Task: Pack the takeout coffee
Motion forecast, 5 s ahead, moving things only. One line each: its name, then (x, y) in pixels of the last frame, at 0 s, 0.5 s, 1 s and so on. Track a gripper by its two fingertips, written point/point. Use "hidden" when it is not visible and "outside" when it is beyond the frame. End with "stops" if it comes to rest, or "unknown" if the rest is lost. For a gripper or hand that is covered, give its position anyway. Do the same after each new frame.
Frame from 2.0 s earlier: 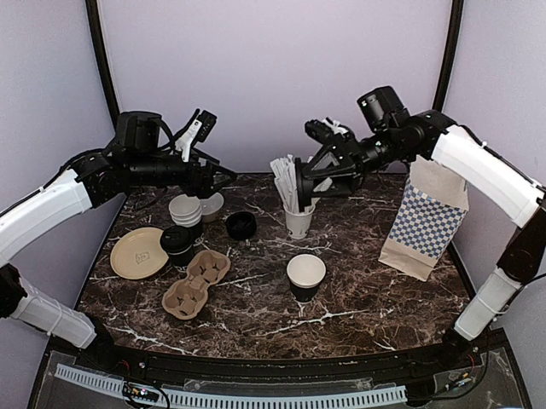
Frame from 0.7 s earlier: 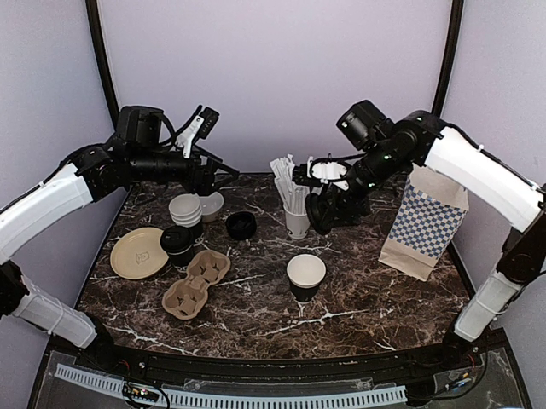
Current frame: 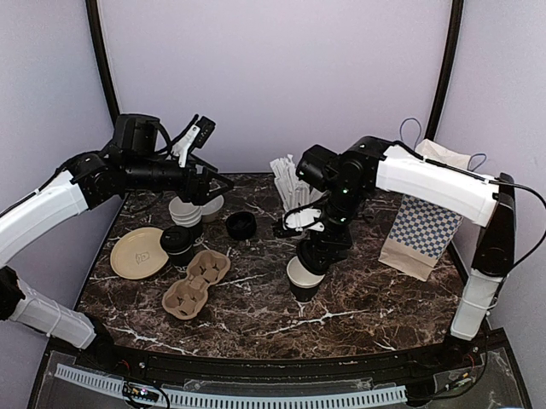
black cup lid: (312, 256) (313, 263) (314, 262) (314, 260) (315, 258) (311, 257) (308, 264) stops
robot's left gripper: (217, 172)/(233, 186) (217, 174)/(233, 188) (217, 174)/(233, 188) (218, 177)/(233, 190) (220, 179)/(236, 193) (221, 181)/(237, 194) (221, 181)/(237, 195) (221, 182)/(237, 196) (221, 182)/(237, 196) (221, 182)/(237, 195) (244, 219)/(259, 225)
robot's right gripper: (318, 268)/(314, 243) (319, 274)/(315, 250) (317, 275)/(313, 250) (317, 273)/(313, 248) (320, 270)/(316, 244) (316, 267)/(311, 239) (315, 274)/(309, 245) (315, 275)/(308, 246) (313, 276)/(307, 248) (315, 274)/(309, 246) (325, 236)/(330, 217)

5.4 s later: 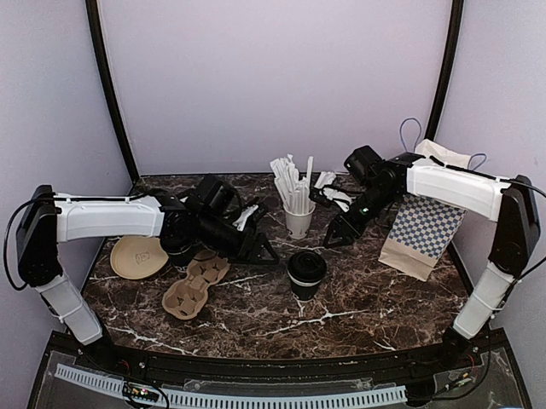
robot's left gripper: (262, 262)/(278, 262) (275, 269)/(289, 267) (280, 274)/(292, 272) (280, 276)/(289, 274) (283, 277)/(291, 276) (282, 276)/(290, 275) (282, 276)/(290, 275) (283, 277)/(291, 276) (283, 275)/(291, 275) (273, 267)/(288, 267) (262, 233)/(272, 231)
robot's right gripper: (325, 246)/(333, 236) (321, 253)/(328, 245) (321, 255)/(328, 247) (319, 259)/(326, 251) (319, 260)/(325, 252) (327, 268)/(334, 257) (320, 275)/(325, 264) (318, 275)/(324, 266) (321, 273)/(329, 266) (323, 261)/(329, 252) (323, 257)/(328, 253)

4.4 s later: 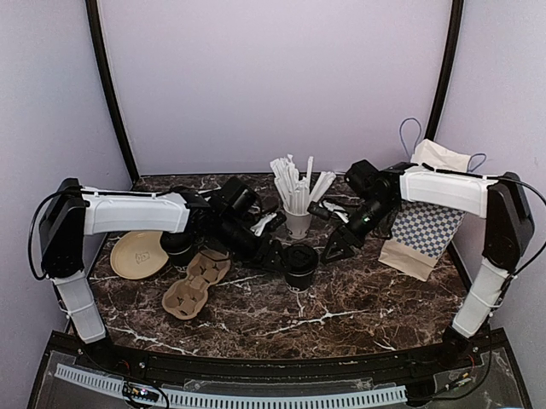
robot's left gripper: (275, 270)/(289, 270) (261, 233)/(270, 231) (272, 242)/(284, 238) (283, 251)/(293, 249) (284, 256)/(290, 254) (279, 257)/(292, 255) (275, 229)/(291, 240) (289, 231)/(299, 255) (296, 240)/(306, 263) (295, 243)/(305, 265) (297, 244)/(307, 269)
robot's right gripper: (323, 261)/(328, 252) (324, 257)/(329, 252) (320, 261)/(326, 257) (316, 267)/(323, 263) (316, 267)/(325, 265) (316, 258)/(325, 255) (324, 240)/(330, 229) (342, 225)/(345, 204) (344, 234)/(347, 212) stops

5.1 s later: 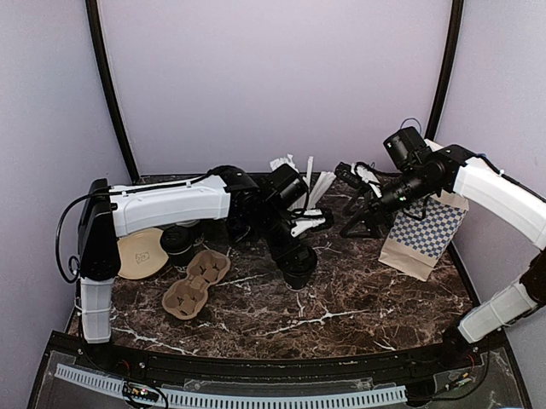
black cup lid: (298, 256) (297, 256) (279, 236) (221, 216) (218, 215) (217, 218) stops
black paper coffee cup: (298, 268) (297, 268) (280, 250) (223, 230) (219, 228) (218, 230) stops
robot's left gripper: (295, 245)/(305, 270) (294, 244)/(303, 267) (270, 217)/(284, 239) (210, 207)/(229, 222) (207, 205)/(227, 218) (207, 208)/(227, 220) (204, 210)/(226, 223) (204, 201)/(231, 218) (240, 184)/(264, 208) (240, 189)/(263, 213) (240, 190)/(263, 214)
robot's right gripper: (342, 234)/(345, 213) (342, 234)/(345, 213) (341, 234)/(345, 213) (337, 232)/(341, 213) (338, 230)/(342, 210) (339, 230)/(342, 210) (341, 220)/(345, 200) (375, 157)/(383, 141) (438, 143)/(461, 139) (450, 168)/(480, 165) (471, 145)/(503, 145)

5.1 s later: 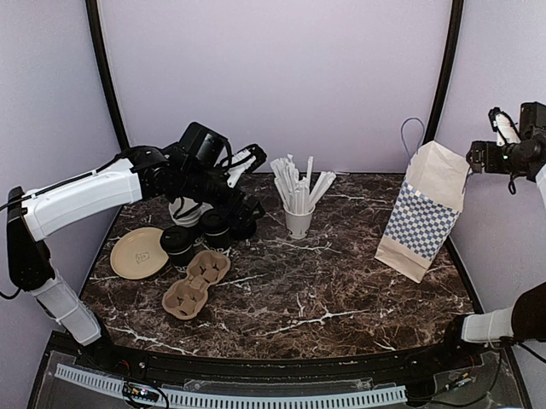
black cup lid: (216, 221) (216, 221) (216, 221) (216, 221) (216, 221) (216, 221) (216, 221) (216, 221) (216, 221) (219, 209) (228, 179)
black paper coffee cup: (217, 232) (217, 232) (217, 232) (217, 232) (217, 232) (217, 232) (217, 232) (217, 232) (217, 232) (223, 220) (238, 190)
blue checkered paper bag: (424, 214) (426, 212) (427, 211) (429, 209) (435, 198) (425, 217) (413, 216) (410, 216) (407, 216) (404, 217) (403, 219)
robot's left gripper: (240, 191)/(263, 214) (240, 192)/(264, 216) (238, 192)/(262, 216) (230, 188)/(255, 213) (214, 181)/(241, 204) (203, 207)/(228, 228) (207, 206)/(229, 221) (206, 208)/(230, 223) (207, 210)/(228, 223) (206, 213)/(226, 224) (210, 190)/(230, 200)
robot's right gripper: (467, 157)/(498, 159) (455, 177)/(478, 183) (461, 177)/(466, 179) (459, 169)/(459, 169) (453, 162)/(454, 162) (430, 177)/(430, 177) (417, 174)/(417, 174) (415, 171)/(415, 171) (412, 172)/(412, 172) (409, 172)/(409, 172) (407, 176)/(407, 176)

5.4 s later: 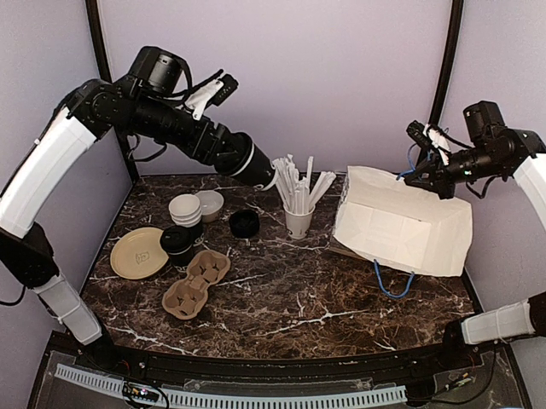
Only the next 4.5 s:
black cup lid: (235, 154) (257, 142) (261, 155) (243, 198) (242, 221) stops
black paper coffee cup: (251, 165) (285, 154) (287, 169) (250, 211) (243, 234) stops
blue checkered paper bag: (401, 222) (382, 238) (366, 248) (375, 247) stops
robot's left gripper: (221, 141)/(241, 153) (247, 127)/(258, 139) (248, 127)/(261, 141) (234, 190)/(253, 207) (235, 214)/(253, 229) (231, 204)/(256, 223) (194, 244)/(211, 255) (194, 274)/(210, 283) (190, 272)/(205, 280) (193, 280)/(204, 285)
robot's right gripper: (406, 181)/(406, 180) (392, 194)/(392, 194) (363, 204)/(363, 204) (385, 194)/(385, 193) stops

